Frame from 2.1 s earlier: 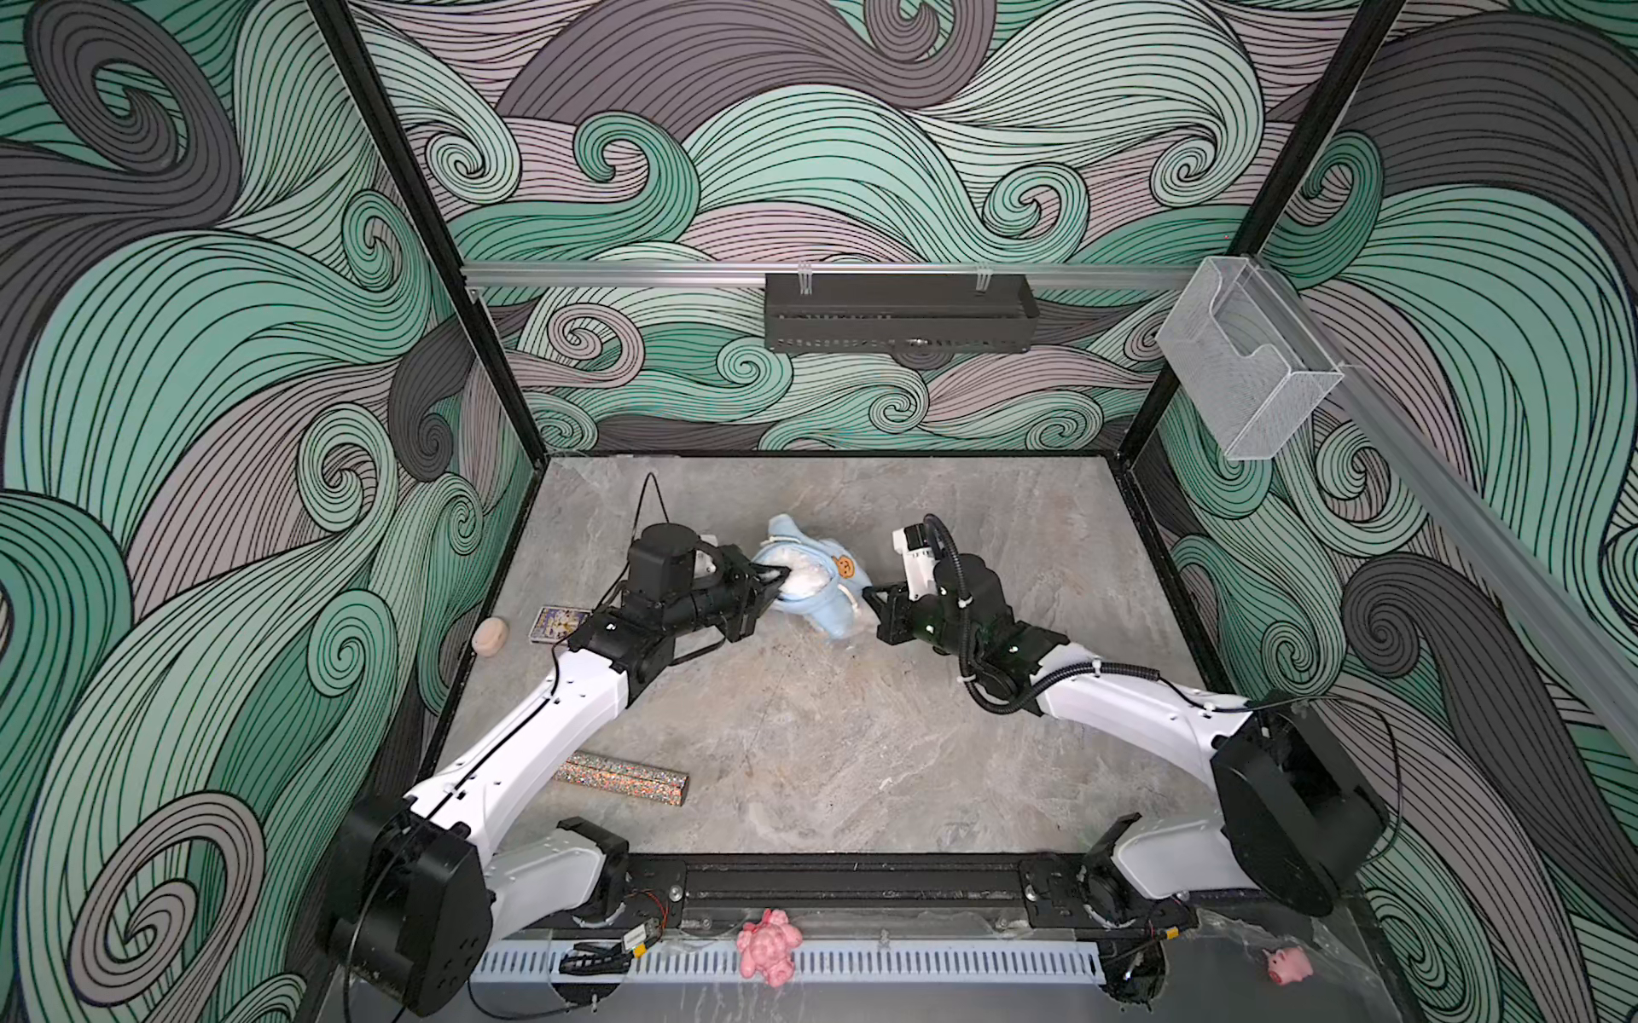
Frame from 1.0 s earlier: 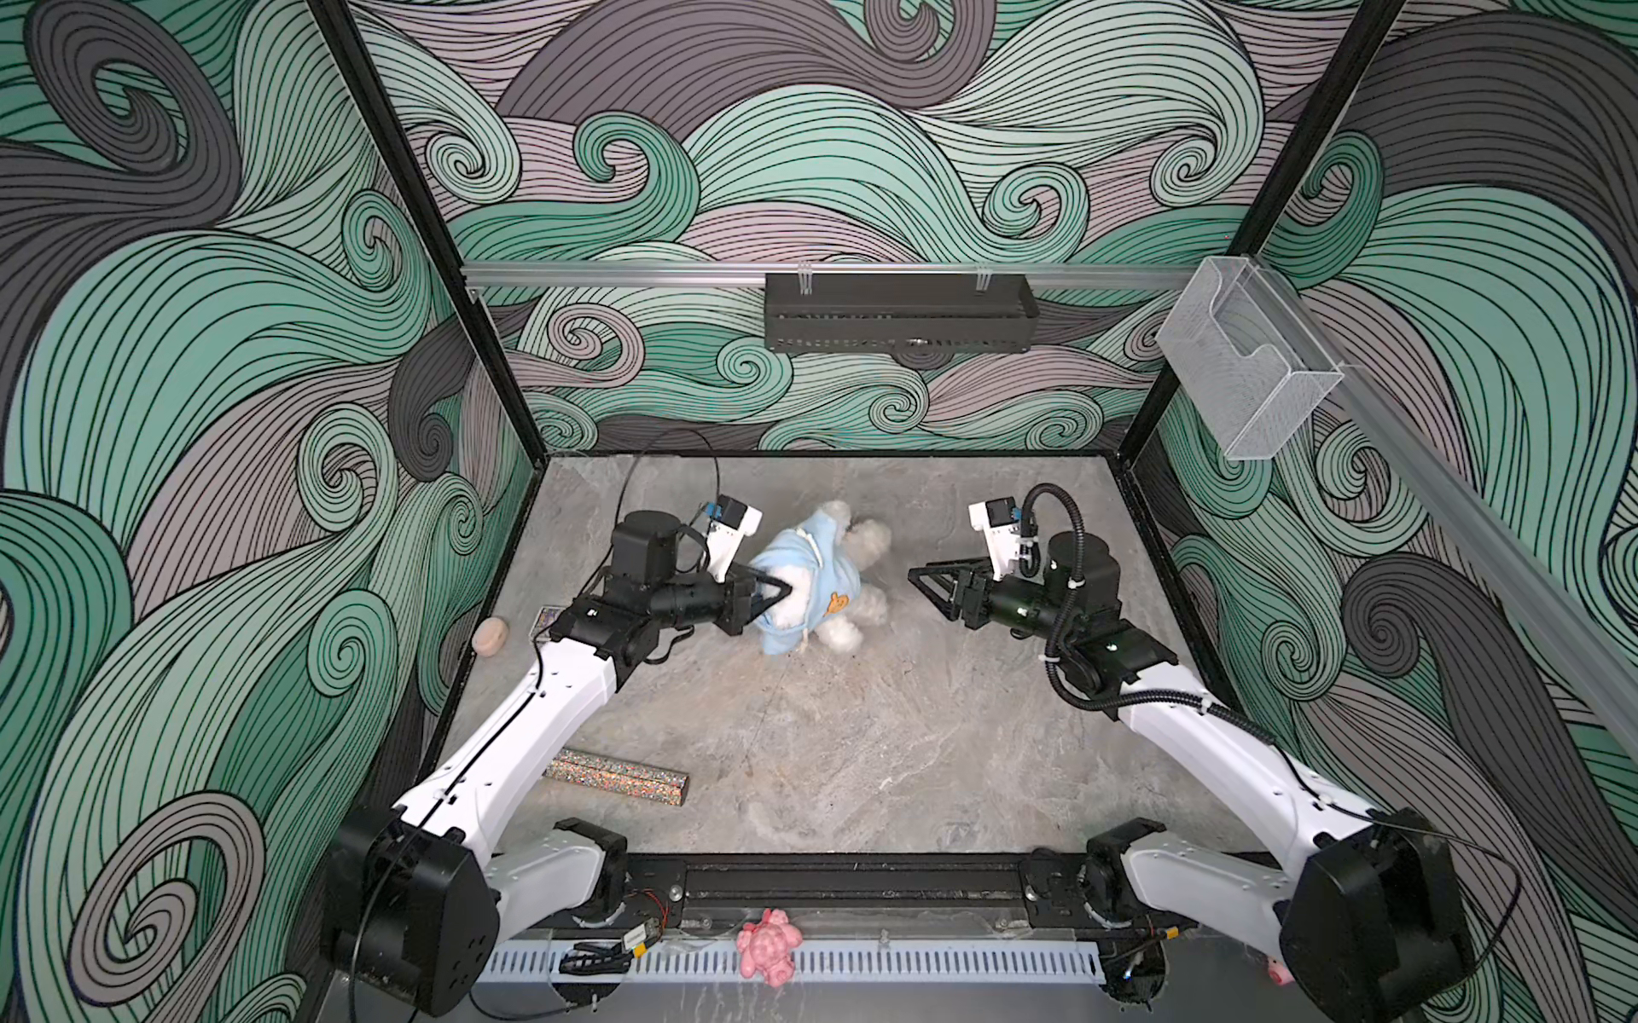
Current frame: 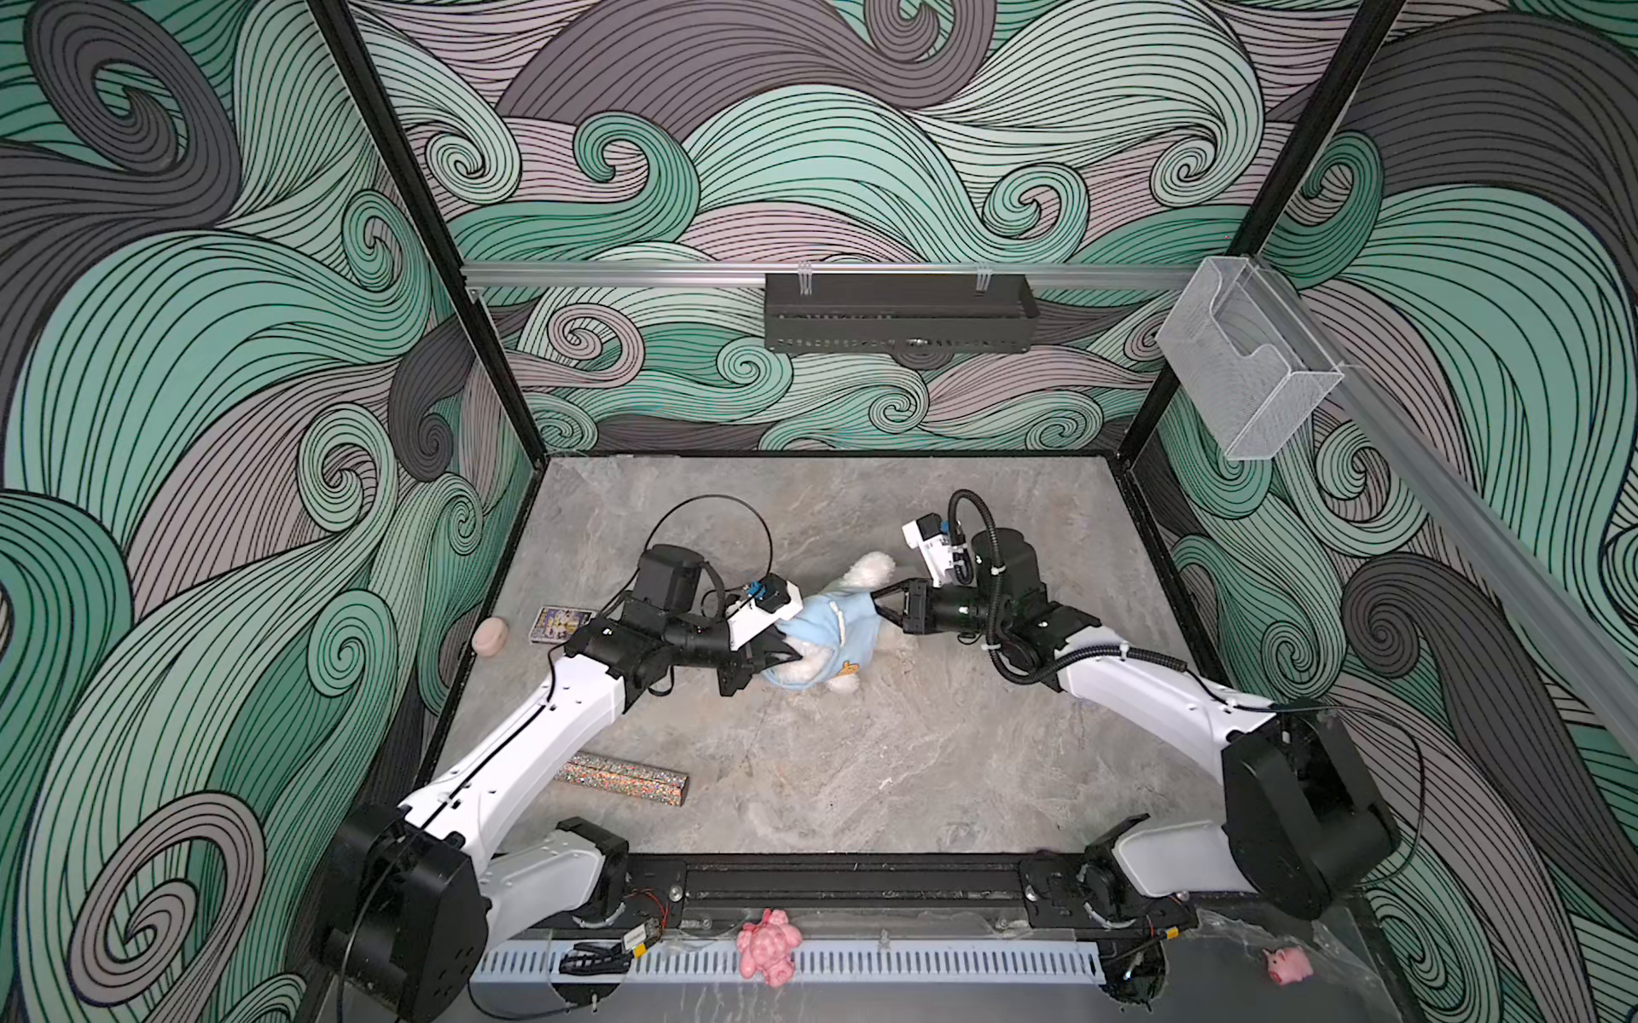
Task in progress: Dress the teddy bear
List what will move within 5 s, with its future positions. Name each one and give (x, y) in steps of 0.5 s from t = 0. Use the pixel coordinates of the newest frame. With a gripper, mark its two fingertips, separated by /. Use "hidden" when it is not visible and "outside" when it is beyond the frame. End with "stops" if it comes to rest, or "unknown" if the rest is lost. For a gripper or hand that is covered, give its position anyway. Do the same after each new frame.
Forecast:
white teddy bear: (834, 629) (854, 636) (850, 644) (849, 653) (846, 656) (850, 655) (859, 652) (865, 652) (857, 665) (855, 667) (849, 647)
light blue hoodie: (829, 634) (859, 645) (857, 651) (854, 666) (850, 669) (855, 665) (865, 658) (870, 655) (865, 672) (865, 679) (861, 652)
robot's left gripper: (802, 651)/(802, 653) (814, 676)/(814, 678) (807, 674)/(807, 676) (806, 680)/(806, 683) (806, 681)/(805, 683) (809, 690)/(808, 693) (823, 684)/(822, 686) (823, 671)/(823, 674) (826, 689)/(826, 692) (817, 691)/(817, 694) (813, 662)/(814, 664)
robot's right gripper: (867, 599)/(867, 599) (908, 615)/(909, 616) (898, 614)/(901, 615) (904, 607)/(921, 598) (860, 640)/(874, 629) (882, 620)/(884, 620) (903, 621)/(903, 621) (904, 594)/(913, 593) (844, 663)/(864, 622) (825, 637)/(832, 631) (866, 614)/(887, 604)

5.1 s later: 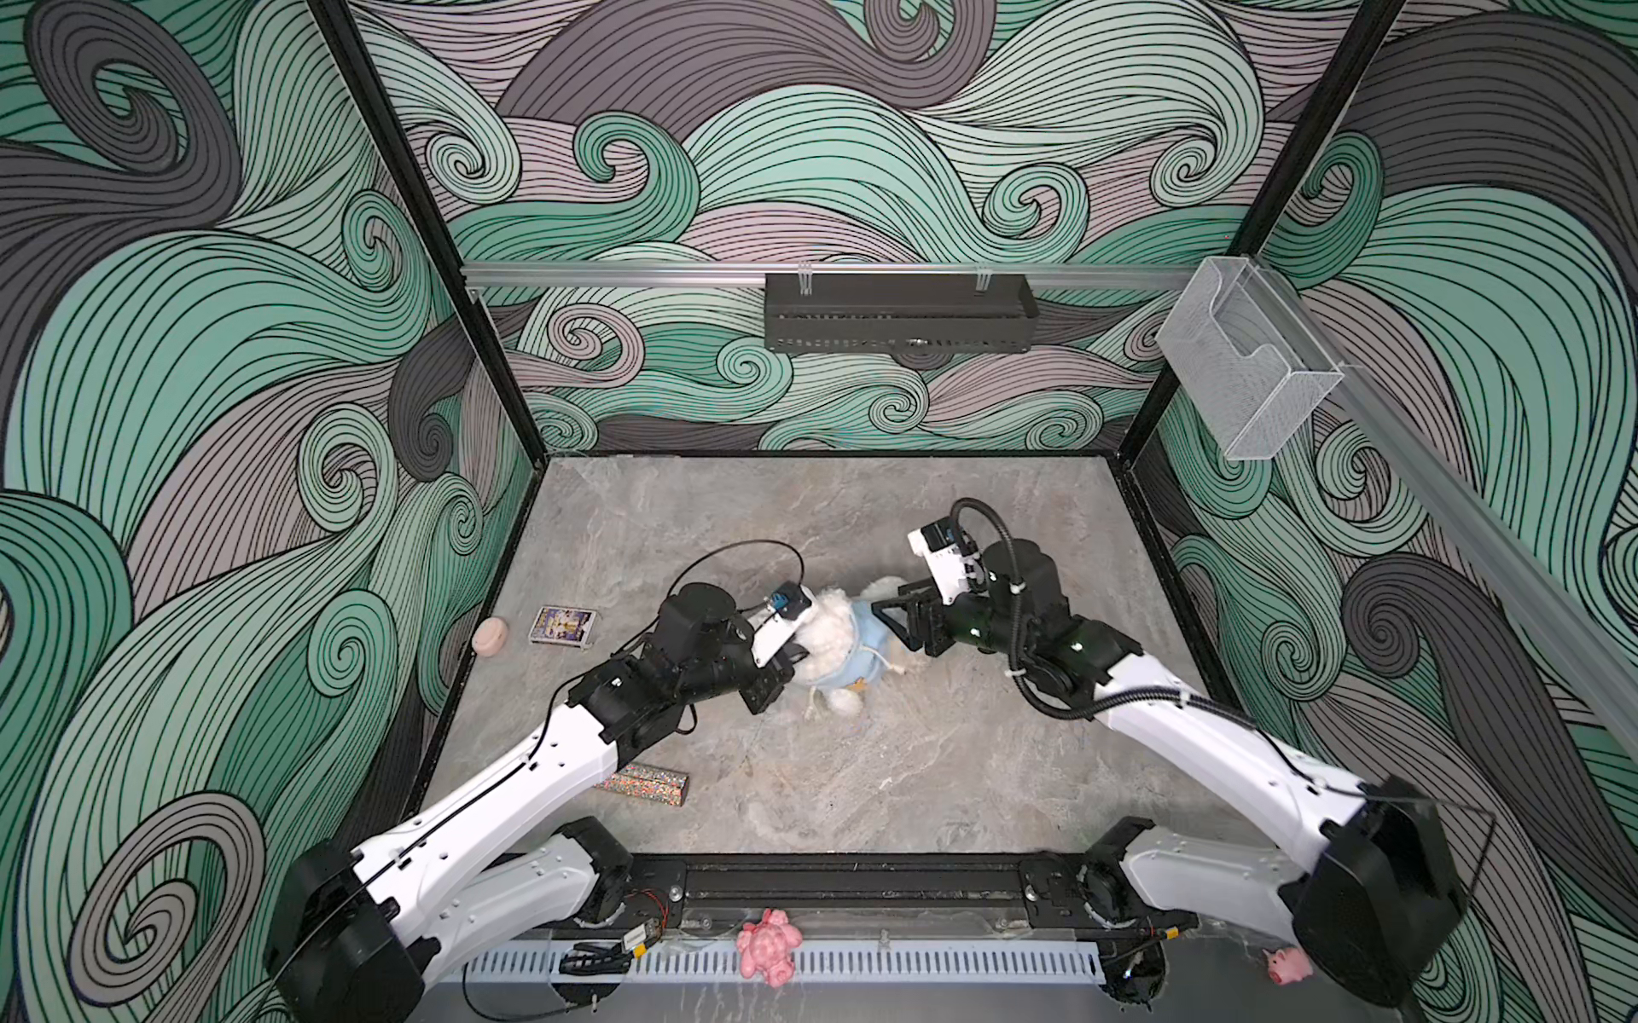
white teddy bear: (847, 642) (811, 591) (813, 585) (813, 580) (809, 575) (811, 571) (809, 563) (809, 562) (810, 559) (814, 552) (827, 565)
light blue hoodie: (860, 644) (819, 593) (820, 588) (818, 581) (805, 572) (812, 569) (816, 563) (814, 565) (817, 561) (819, 550) (827, 568)
robot's left gripper: (806, 645)/(807, 647) (784, 587)/(786, 586) (794, 587)/(795, 586) (777, 575)/(778, 573) (768, 556)/(768, 555) (776, 558)/(776, 556) (778, 556)/(778, 554) (780, 557)/(780, 555) (784, 556)/(784, 554) (788, 555)/(788, 553) (776, 565)/(776, 563)
robot's right gripper: (873, 608)/(898, 593) (845, 642)/(870, 620) (809, 640)/(820, 635) (842, 628)/(856, 623) (857, 657)/(867, 650) (821, 625)/(829, 620) (822, 601)/(829, 598) (824, 610)/(833, 605) (821, 596)/(830, 591) (828, 581)/(829, 580) (869, 597)/(870, 597)

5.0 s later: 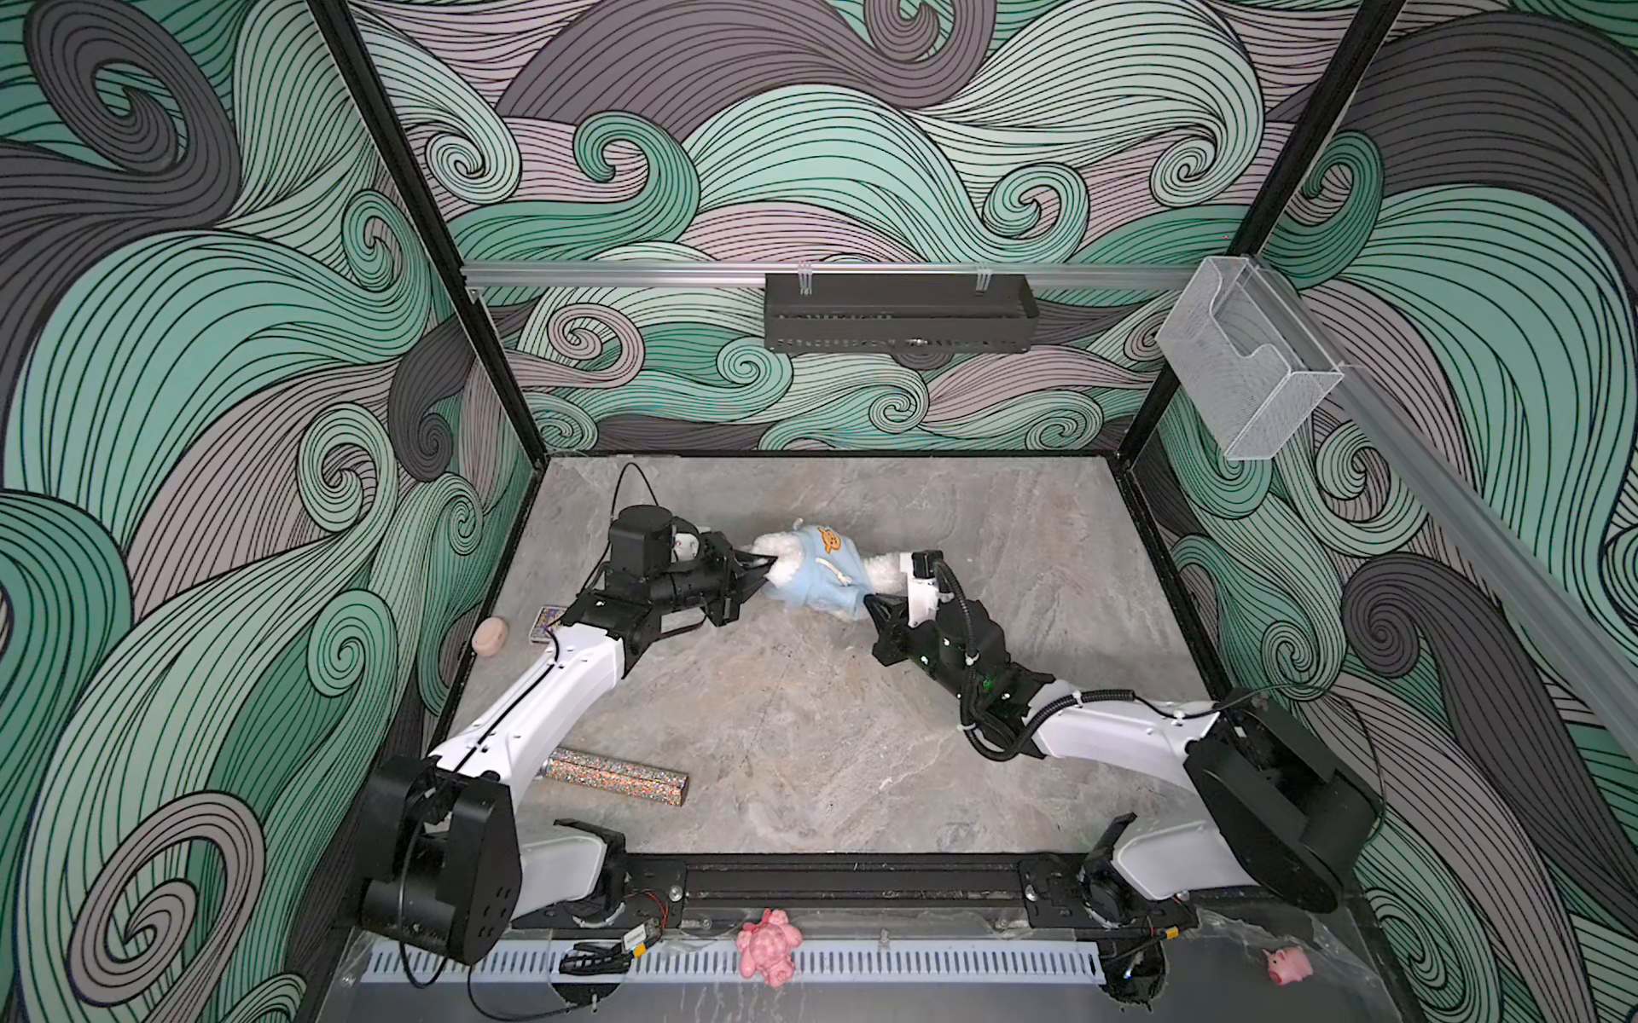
white teddy bear: (827, 565) (846, 576) (853, 585) (859, 611) (876, 611) (881, 609) (885, 606) (893, 610) (889, 619) stops
light blue hoodie: (827, 568) (854, 581) (872, 595) (871, 621) (883, 622) (886, 623) (888, 624) (893, 626) (880, 633) stops
robot's left gripper: (776, 565)/(776, 563) (778, 585)/(779, 584) (771, 601)/(772, 600) (784, 622)/(792, 615) (794, 628)/(817, 607) (800, 628)/(822, 605) (814, 616)/(815, 615) (817, 617)/(818, 617) (829, 610)/(830, 610) stops
robot's right gripper: (869, 597)/(870, 597) (906, 603)/(907, 603) (923, 610)/(924, 610) (902, 655)/(903, 655) (900, 661)/(900, 661) (900, 660)/(901, 660) (932, 644)/(933, 644) (929, 653)/(940, 651) (910, 623)/(915, 623) (892, 631)/(898, 631) (883, 623)/(891, 623)

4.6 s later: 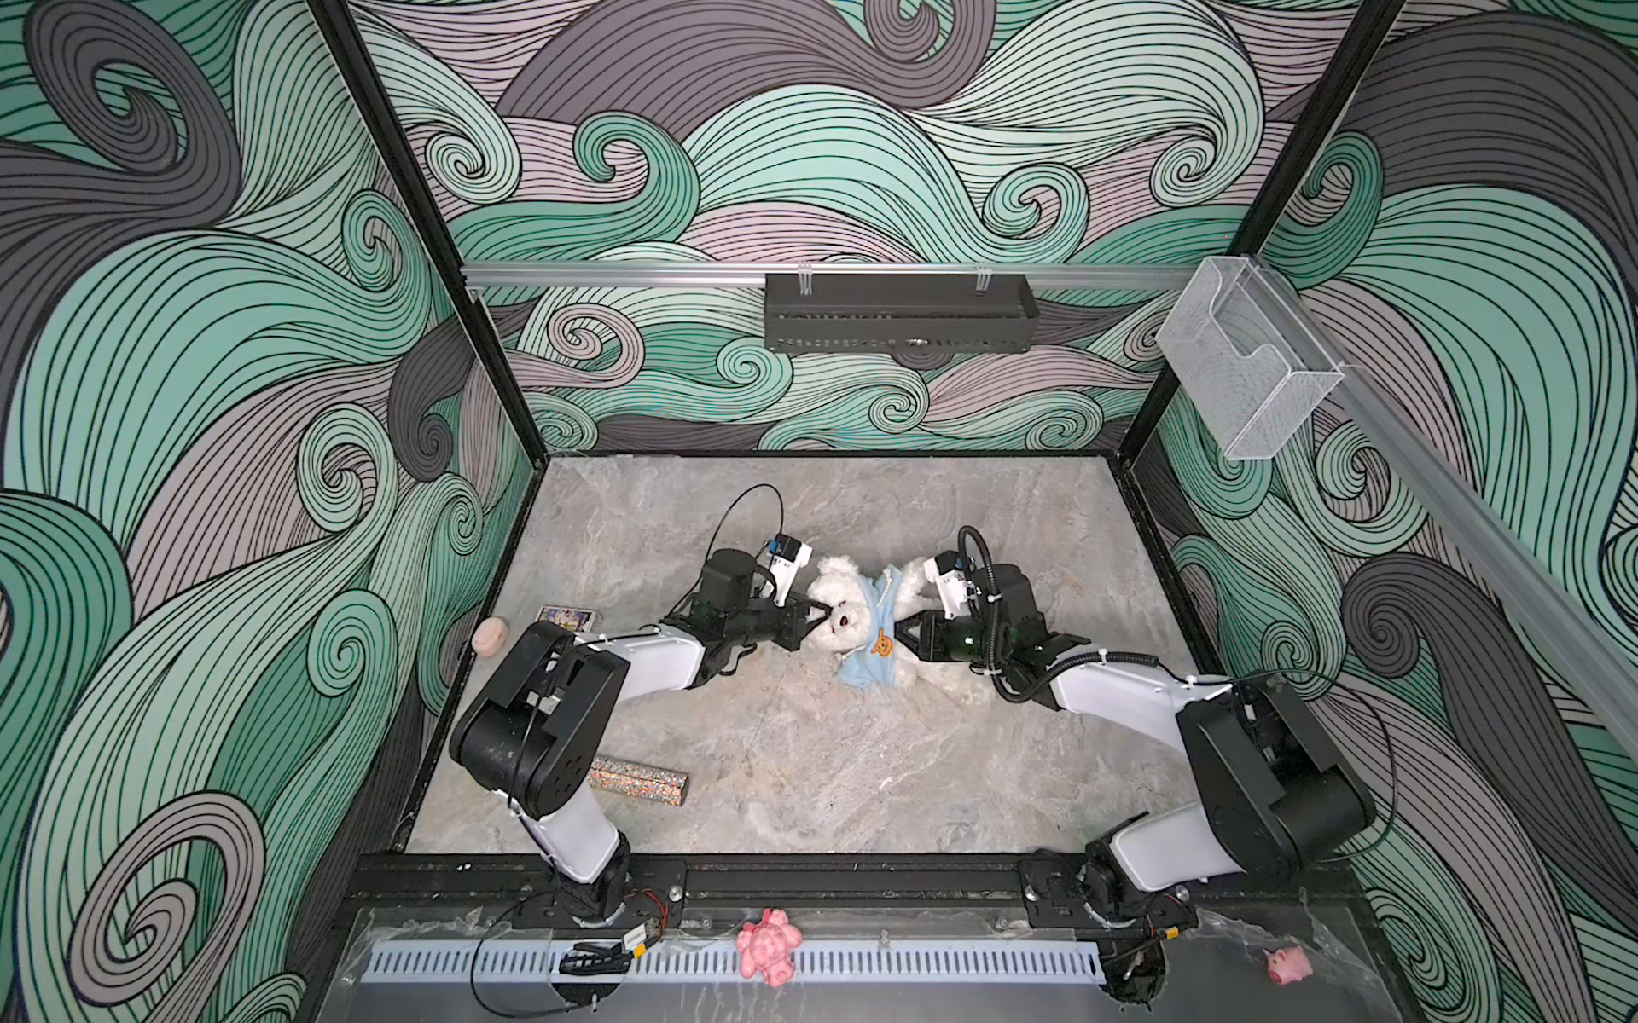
white teddy bear: (888, 621) (887, 621) (892, 623) (923, 629) stops
light blue hoodie: (875, 634) (878, 631) (890, 630) (933, 631) (934, 630) (915, 634) (921, 647) (921, 647) (918, 647) (918, 644) (935, 632)
robot's left gripper: (830, 611)/(831, 612) (830, 613)/(831, 613) (832, 616)/(834, 616) (869, 640)/(869, 641) stops
robot's right gripper: (890, 629)/(897, 630) (882, 621)/(890, 621) (910, 605)/(911, 605) (965, 599)/(966, 599) (999, 608)/(999, 608) (927, 598)/(928, 598) (935, 589)/(943, 591) (934, 610)/(942, 609) (919, 617)/(927, 616) (926, 607)/(927, 607) (978, 589)/(978, 589)

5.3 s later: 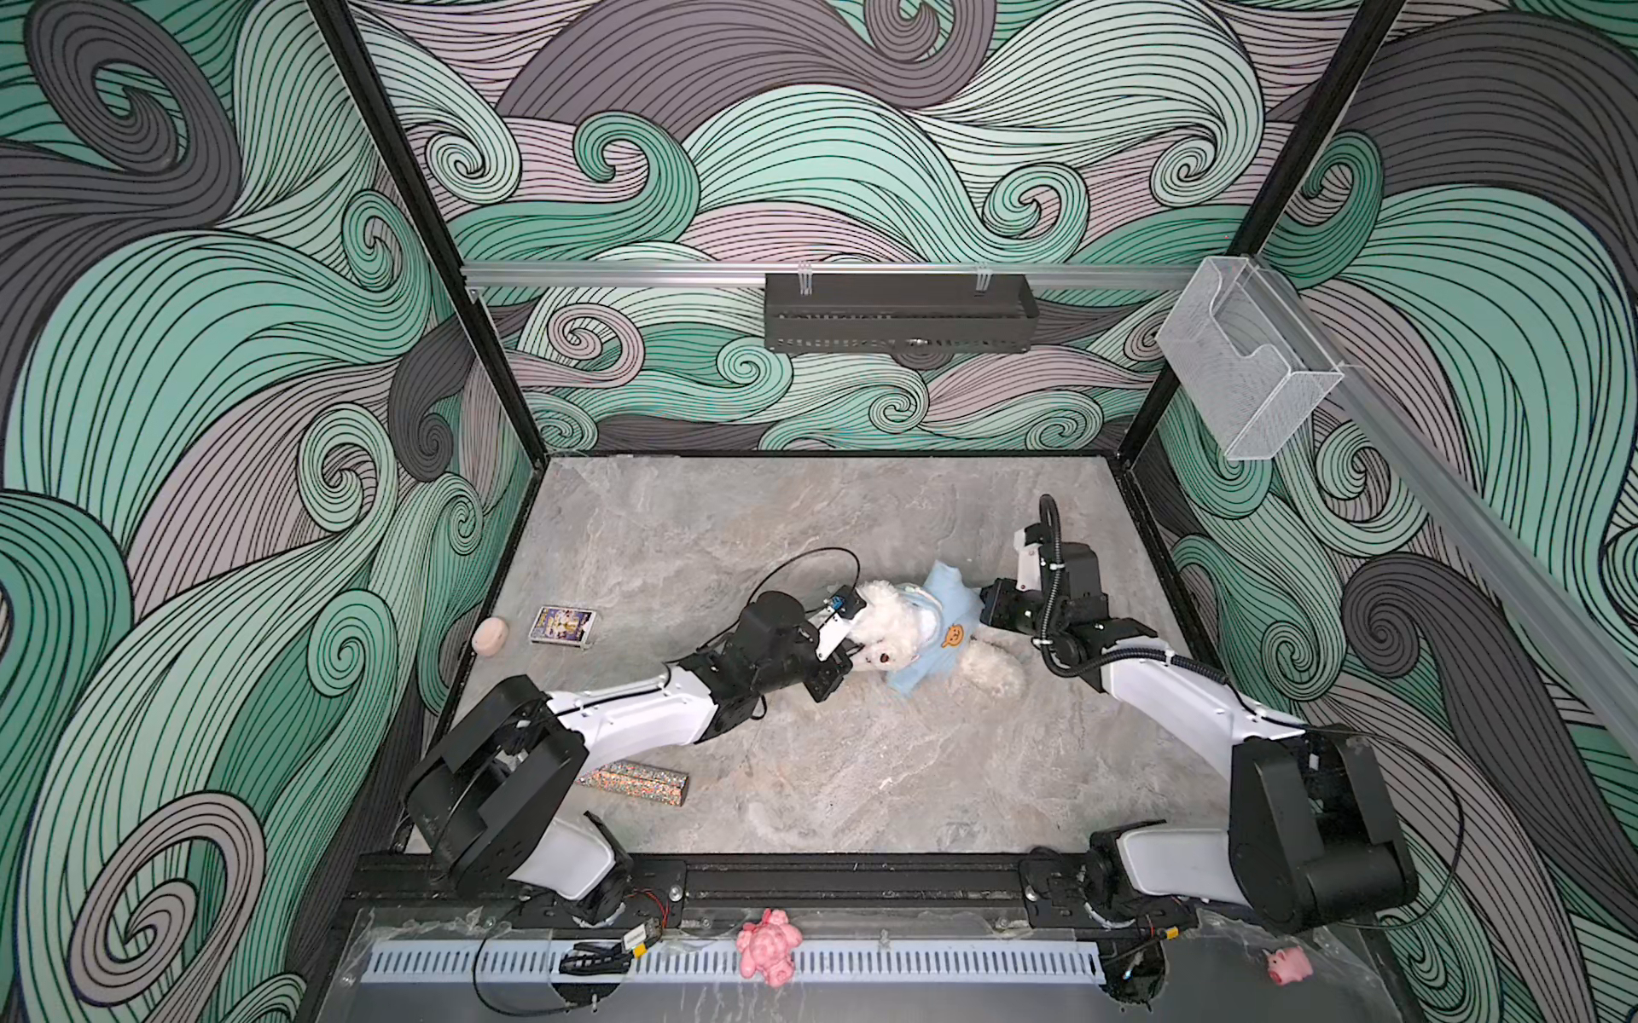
white teddy bear: (929, 632) (919, 634) (883, 619) (875, 621) (875, 621) (878, 621) (883, 621) (882, 621) (875, 624) (862, 637) (857, 642)
light blue hoodie: (939, 627) (934, 629) (896, 616) (886, 621) (886, 621) (892, 622) (906, 624) (904, 625) (895, 631) (877, 643) (869, 647)
robot's left gripper: (857, 640)/(858, 642) (845, 639)/(846, 640) (824, 619)/(824, 618) (815, 623)/(815, 622) (814, 621)/(815, 620) (811, 624)/(812, 623) (804, 627)/(805, 626) (814, 623)/(815, 622) (793, 623)/(809, 609) (756, 608)/(798, 587) (781, 609)/(830, 602)
robot's right gripper: (987, 592)/(988, 592) (982, 602)/(982, 602) (950, 590)/(967, 587) (905, 669)/(920, 661) (890, 658)/(900, 653) (915, 647)/(916, 647) (968, 638)/(969, 638) (957, 627)/(970, 627) (939, 623)/(952, 623) (904, 671)/(917, 668) (905, 633)/(922, 630)

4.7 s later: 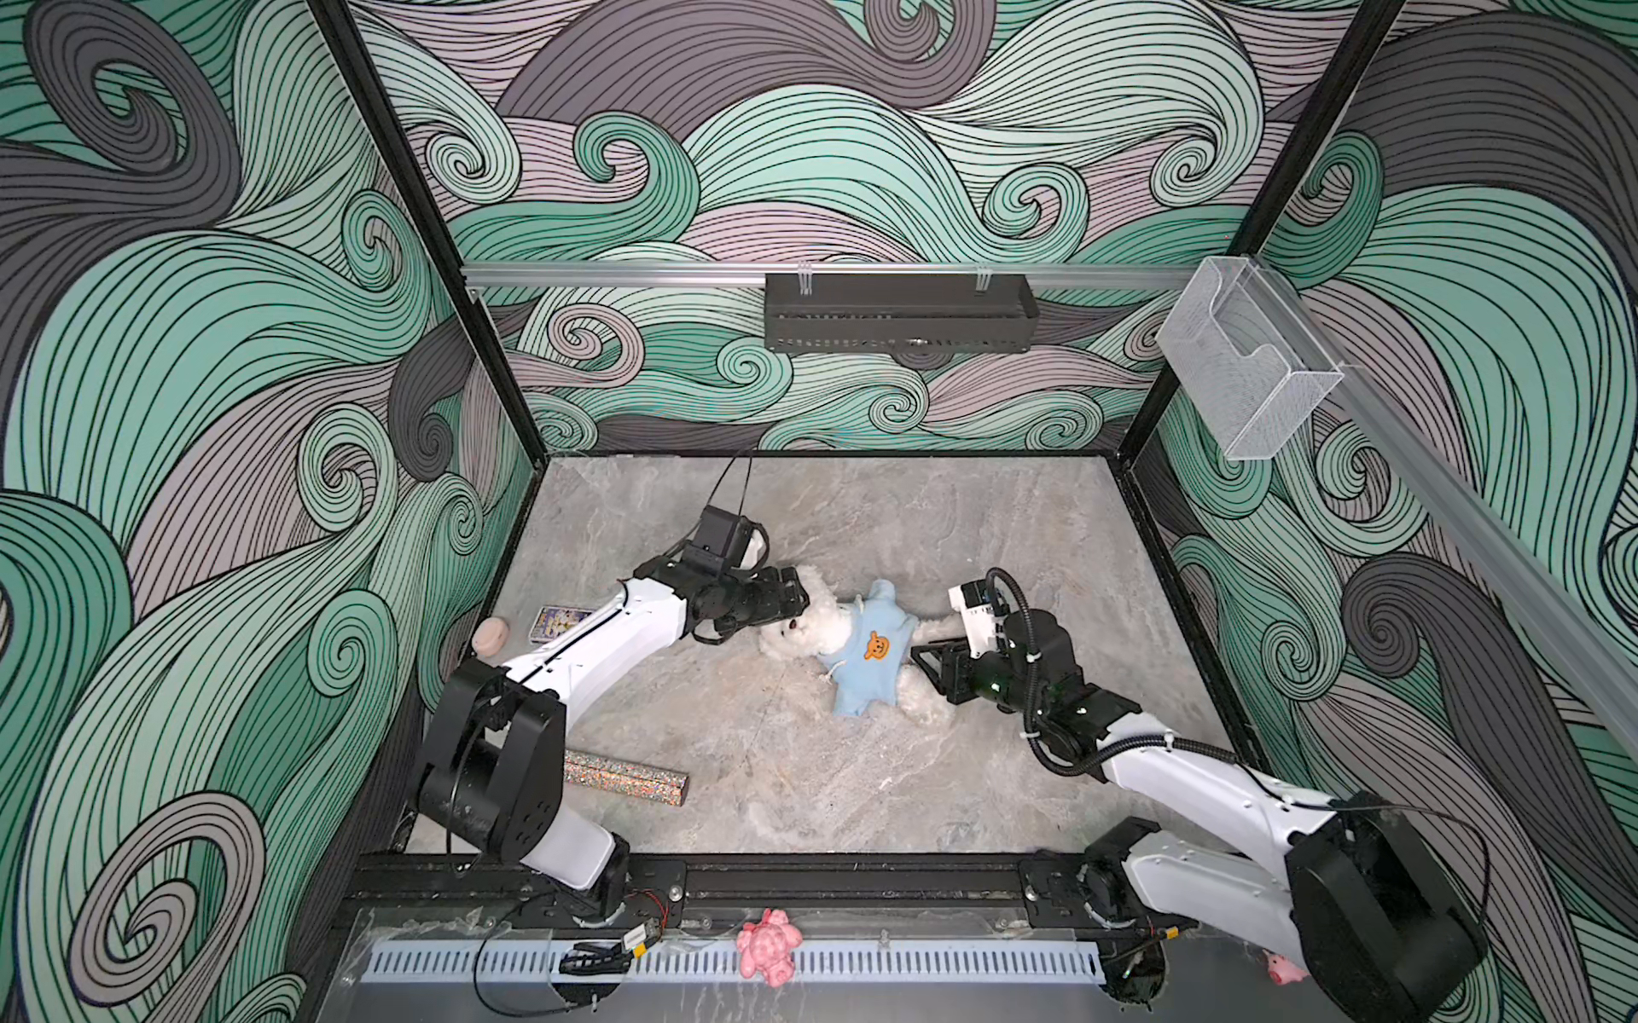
white teddy bear: (857, 642) (857, 642) (857, 642) (864, 639) (863, 637) (855, 637) (834, 632) (834, 644) (833, 656) stops
robot's left gripper: (760, 615)/(808, 601) (775, 619)/(824, 613) (756, 643)/(803, 634) (808, 619)/(849, 608) (758, 614)/(804, 606) (740, 625)/(789, 618) (733, 647)/(781, 639) (775, 641)/(823, 652) (790, 627)/(836, 657) (786, 614)/(831, 638) (797, 619)/(844, 626)
robot's right gripper: (912, 652)/(928, 648) (900, 639)/(918, 635) (911, 662)/(930, 656) (890, 702)/(900, 699) (877, 645)/(901, 619) (864, 672)/(873, 637) (838, 642)/(840, 636) (848, 640)/(849, 639) (846, 649)/(847, 649) stops

